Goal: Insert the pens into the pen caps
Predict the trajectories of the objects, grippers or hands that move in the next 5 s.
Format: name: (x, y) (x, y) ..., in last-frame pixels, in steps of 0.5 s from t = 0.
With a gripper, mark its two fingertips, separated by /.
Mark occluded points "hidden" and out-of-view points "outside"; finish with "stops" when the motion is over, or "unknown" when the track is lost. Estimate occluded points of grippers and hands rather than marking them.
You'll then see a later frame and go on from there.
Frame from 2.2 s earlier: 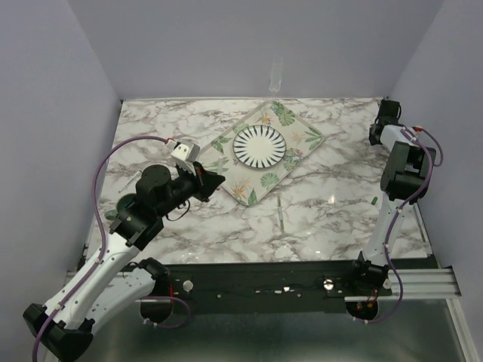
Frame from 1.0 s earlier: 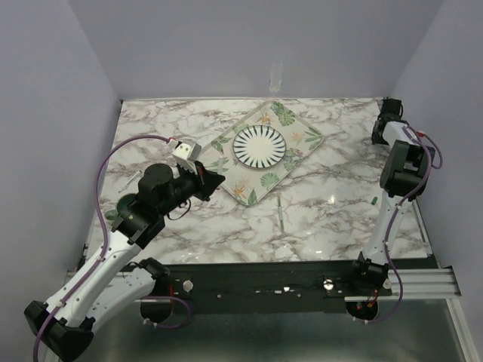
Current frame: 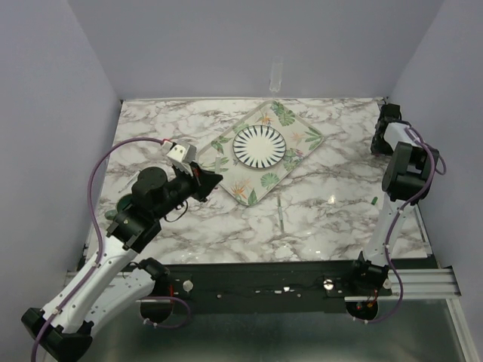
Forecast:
robot's right gripper: (377, 152)/(377, 152) (372, 138)/(372, 138) (389, 118)/(392, 121) (387, 140)/(387, 140) (386, 146)/(386, 146) (382, 150)/(382, 150) (380, 153)/(380, 153) (376, 157)/(376, 157) (374, 148)/(377, 148) (369, 156)/(374, 157) (372, 158)/(377, 158)

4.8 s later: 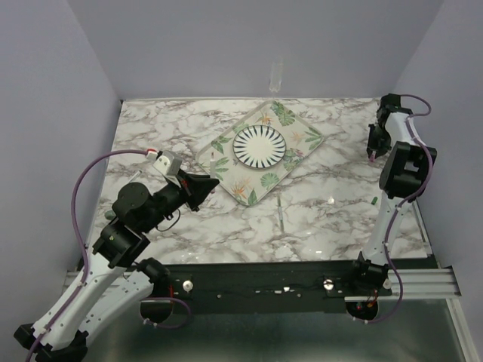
white pen with pink tip: (213, 173) (211, 171) (211, 170) (210, 169) (207, 168) (204, 168) (203, 168) stops
robot's left gripper: (218, 178)/(218, 178) (217, 177)/(217, 177) (216, 175)/(216, 175) (215, 175)/(215, 175) (212, 174)/(212, 174) (209, 174)/(209, 174) (206, 173)/(206, 173) stops

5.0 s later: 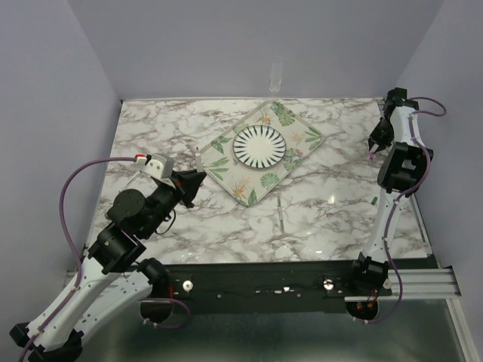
white pen with pink tip: (199, 167) (198, 166) (196, 164) (194, 165) (194, 165) (196, 164) (193, 164) (189, 164) (186, 165) stops
robot's left gripper: (205, 171)/(205, 171) (203, 170)/(203, 170) (201, 169)/(201, 169) (199, 170)/(199, 170) (199, 169)/(199, 169) (201, 169)/(201, 169) (200, 169)/(200, 169) (195, 169)/(195, 169) (191, 169)/(191, 169) (189, 170)/(189, 170) (186, 170)/(186, 170)
robot's right gripper: (371, 150)/(374, 152) (370, 150)/(375, 154) (369, 151)/(375, 155) (368, 152)/(373, 156) (365, 154)/(370, 158) (370, 134)/(371, 136) (375, 143)/(375, 143) (375, 154)/(375, 154) (374, 150)/(374, 150) (372, 153)/(372, 153) (366, 158)/(366, 158)

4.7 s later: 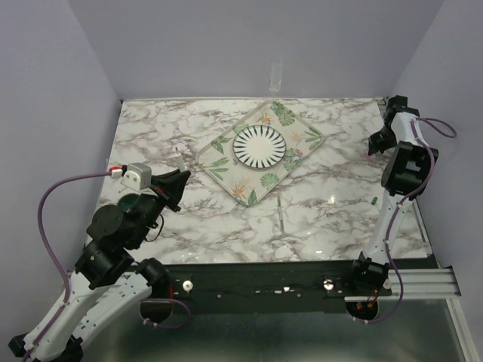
robot's right gripper: (370, 155)/(370, 155) (362, 168)/(362, 168) (374, 140)/(374, 140) (372, 156)/(376, 161) (370, 158)/(374, 163) (371, 158)/(374, 162) (366, 156)/(369, 159) (367, 157)/(371, 161) (371, 154)/(374, 156) (383, 148)/(383, 148) (380, 148)/(380, 148)

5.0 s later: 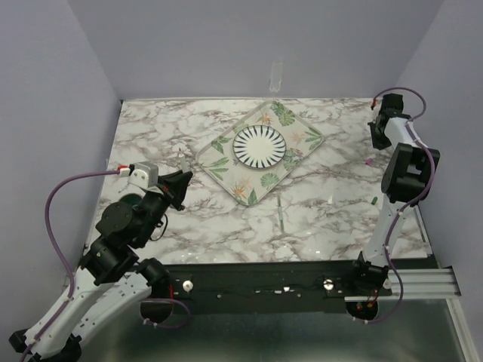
robot's right gripper: (380, 148)/(380, 148) (376, 156)/(376, 156) (372, 156)/(372, 156) (371, 160)/(371, 160) (366, 162)/(366, 162) (360, 166)/(360, 166) (354, 165)/(354, 165) (354, 170)/(361, 173) (362, 166)/(370, 169) (358, 170)/(366, 172) (360, 170)/(365, 172)

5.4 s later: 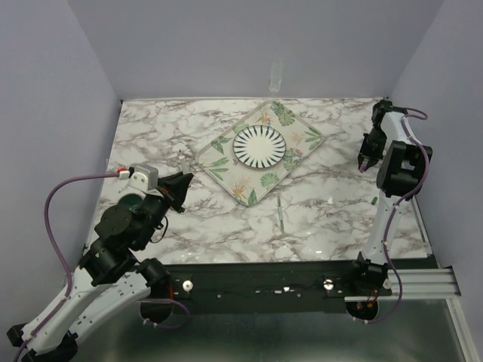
white pen with pink tip: (185, 169) (182, 168) (181, 169) (188, 171) (200, 176) (224, 183) (237, 186) (250, 190) stops
pink pen cap: (362, 169) (362, 170) (359, 173) (334, 185) (314, 191) (307, 179) (290, 171) (272, 162) (264, 161) stops
robot's left gripper: (191, 172)/(191, 172) (186, 172)/(186, 172) (185, 172)/(185, 172) (195, 175)/(195, 175) (202, 179)/(202, 179) (234, 200)/(234, 200) (251, 205)/(251, 205) (256, 197)/(256, 197) stops
robot's right gripper: (360, 168)/(365, 170) (361, 169)/(364, 170) (360, 171)/(360, 171) (332, 188)/(332, 188) (313, 195)/(313, 195) (304, 175)/(304, 175) (276, 153)/(276, 153) (269, 159)/(269, 159) (265, 162)/(265, 162) (263, 159)/(263, 159) (263, 158)/(263, 158)

